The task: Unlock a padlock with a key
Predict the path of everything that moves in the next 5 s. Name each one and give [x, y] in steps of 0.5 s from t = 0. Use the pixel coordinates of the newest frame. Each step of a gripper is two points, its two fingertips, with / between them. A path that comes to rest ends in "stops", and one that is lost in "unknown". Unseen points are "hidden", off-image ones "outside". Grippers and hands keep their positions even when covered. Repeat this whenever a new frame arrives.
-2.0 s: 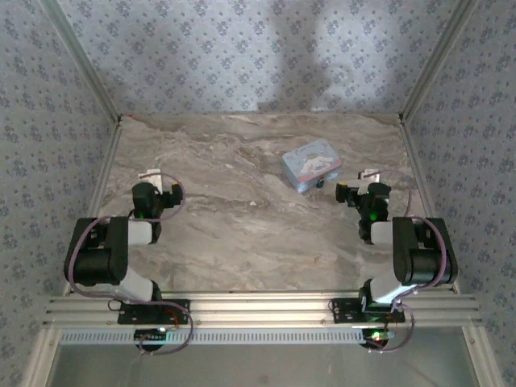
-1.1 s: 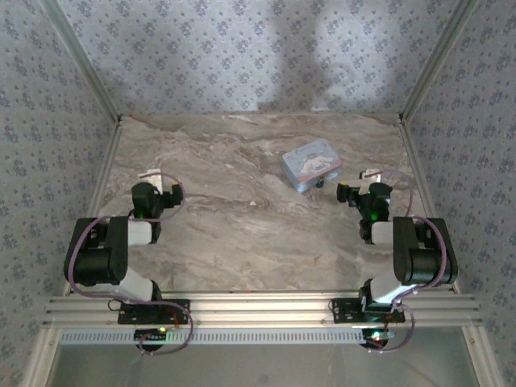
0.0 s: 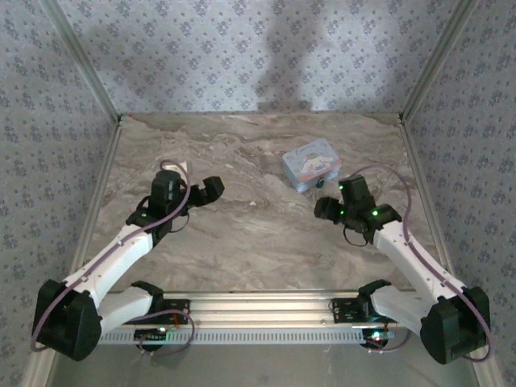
small metal key: [317, 258] [317, 258] [317, 258] hidden hidden hidden hidden hidden hidden [261, 187] [260, 188]
robot's left gripper: [195, 185]/[217, 176] [218, 192]/[239, 184] [220, 191]/[241, 183] [220, 189]/[242, 181] [219, 189]/[241, 181] [216, 189]/[238, 180] [214, 187]/[235, 177] [218, 178]/[236, 171] [231, 175]/[245, 168] [248, 175]/[257, 172] [253, 176]/[259, 174]
robot's right gripper: [318, 206]/[338, 211] [311, 249]/[324, 249] [310, 254]/[318, 253] [311, 256]/[316, 255] [312, 257]/[314, 257] [313, 253]/[314, 253] [304, 225]/[305, 225] [285, 196]/[286, 195] [268, 188]/[268, 188] [262, 191]/[262, 191] [261, 190]/[261, 189]

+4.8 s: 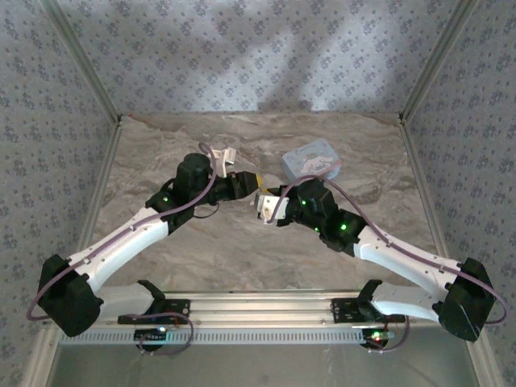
small metal key: [260, 188] hidden hidden [258, 185] [256, 182] [258, 183] [257, 182] [257, 182] [261, 180] [265, 178] hidden
robot's left gripper: [253, 176]/[259, 174] [255, 177]/[259, 176] [256, 175]/[256, 175] [252, 172]/[252, 172] [250, 169]/[250, 169] [253, 169]/[253, 169] [253, 168]/[253, 168] [253, 168]/[253, 168] [253, 168]/[253, 168] [246, 165]/[258, 168] [248, 156]/[271, 157]
robot's right gripper: [261, 192]/[262, 191] [259, 188]/[259, 187] [259, 188]/[259, 187] [268, 191]/[274, 180] [281, 173]/[288, 164] [263, 184]/[267, 176] [256, 185]/[259, 179] [255, 184]/[257, 180] [255, 182]/[256, 181] [262, 181]/[262, 181] [304, 178]/[304, 178]

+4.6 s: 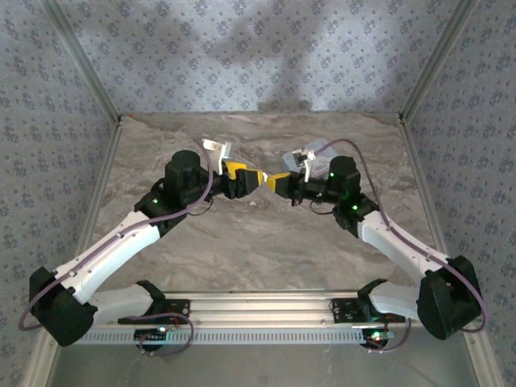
small metal key: [265, 177] hidden hidden hidden hidden hidden hidden hidden [310, 198] [287, 183] [274, 179]
light blue tin box: [311, 165] [311, 165] [311, 165] [311, 165] [311, 165] [305, 173] [287, 183] [274, 183] [268, 180] stops
small teal padlock: hidden hidden hidden [320, 183] [320, 183] [311, 193] [286, 203] [268, 203] [259, 199] stops
robot's left gripper: [244, 162]/[259, 166] [251, 157]/[275, 157] [266, 161]/[290, 154] [280, 172]/[304, 165] [278, 178]/[302, 171] [267, 184]/[292, 177] [237, 194]/[262, 185] [224, 190]/[248, 180] [216, 181]/[240, 172] [225, 192]/[245, 190] [242, 196]/[259, 197]
robot's right gripper: [267, 179]/[268, 179] [310, 179]/[310, 179] [328, 186]/[328, 186] [331, 187]/[332, 188] [331, 189]/[332, 189] [332, 188]/[333, 188] [330, 191]/[330, 191] [323, 194]/[323, 194] [311, 195]/[312, 195] [289, 183]/[289, 183] [274, 177]/[274, 177]

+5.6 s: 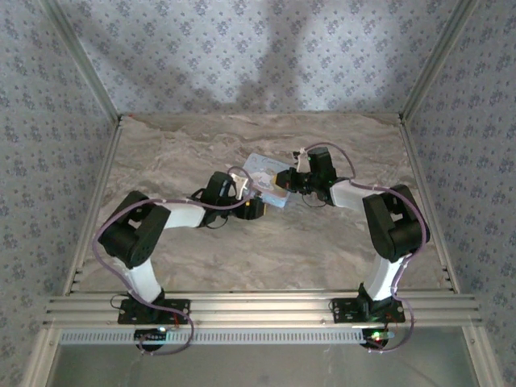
small metal key: [271, 179] [270, 179] [270, 179] [270, 179] [269, 179] [269, 179] [269, 181] [278, 197] [279, 220] [277, 217] [275, 215]
robot's left gripper: [250, 201]/[264, 203] [252, 196]/[266, 198] [256, 195]/[267, 197] [260, 196]/[268, 196] [260, 198]/[268, 197] [261, 198]/[267, 197] [262, 200]/[266, 199] [264, 202]/[268, 201] [267, 203]/[270, 201] stops
robot's right gripper: [273, 178]/[273, 178] [272, 178]/[272, 179] [272, 178]/[272, 179] [272, 178]/[272, 179] [271, 179]/[271, 179] [271, 179]/[271, 179] [270, 177]/[271, 177] [280, 201]/[280, 201] [279, 220]/[280, 219] [277, 220]/[278, 220] [274, 215]/[275, 214]

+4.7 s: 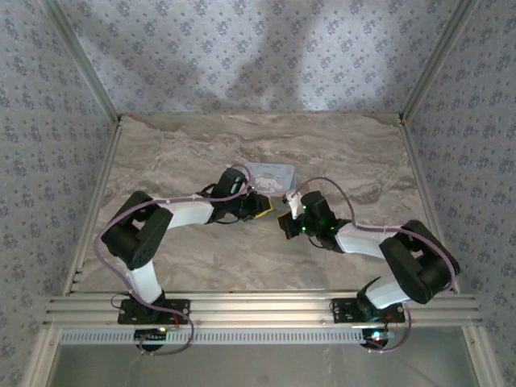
robot's right gripper: [277, 216]/[277, 216] [274, 215]/[275, 215] [275, 214]/[275, 214] [275, 215]/[276, 214] [277, 217]/[278, 217] [275, 215]/[276, 215] [275, 214]/[275, 214] [275, 212]/[275, 211] [273, 210]/[273, 209] stops

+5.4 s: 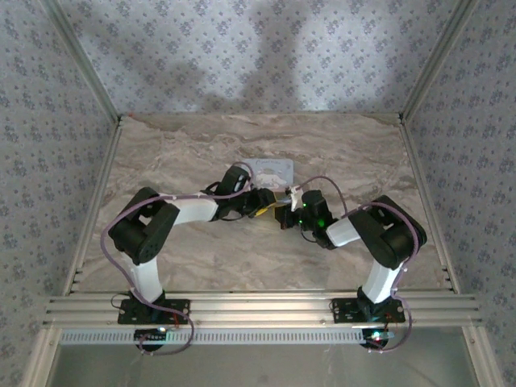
robot's left gripper: [267, 204]/[275, 197] [253, 203]/[264, 193] [251, 205]/[260, 195] [253, 206]/[261, 197] [257, 206]/[263, 199] [260, 202]/[263, 199] stops
robot's right gripper: [273, 207]/[273, 207] [271, 209]/[272, 209] [267, 210]/[268, 210] [264, 210]/[265, 210] [263, 209]/[264, 209] [263, 208]/[263, 208] [264, 206]/[267, 209] [276, 198]/[284, 201] [281, 182]/[295, 175] [270, 210]/[280, 193] [266, 217]/[272, 203]

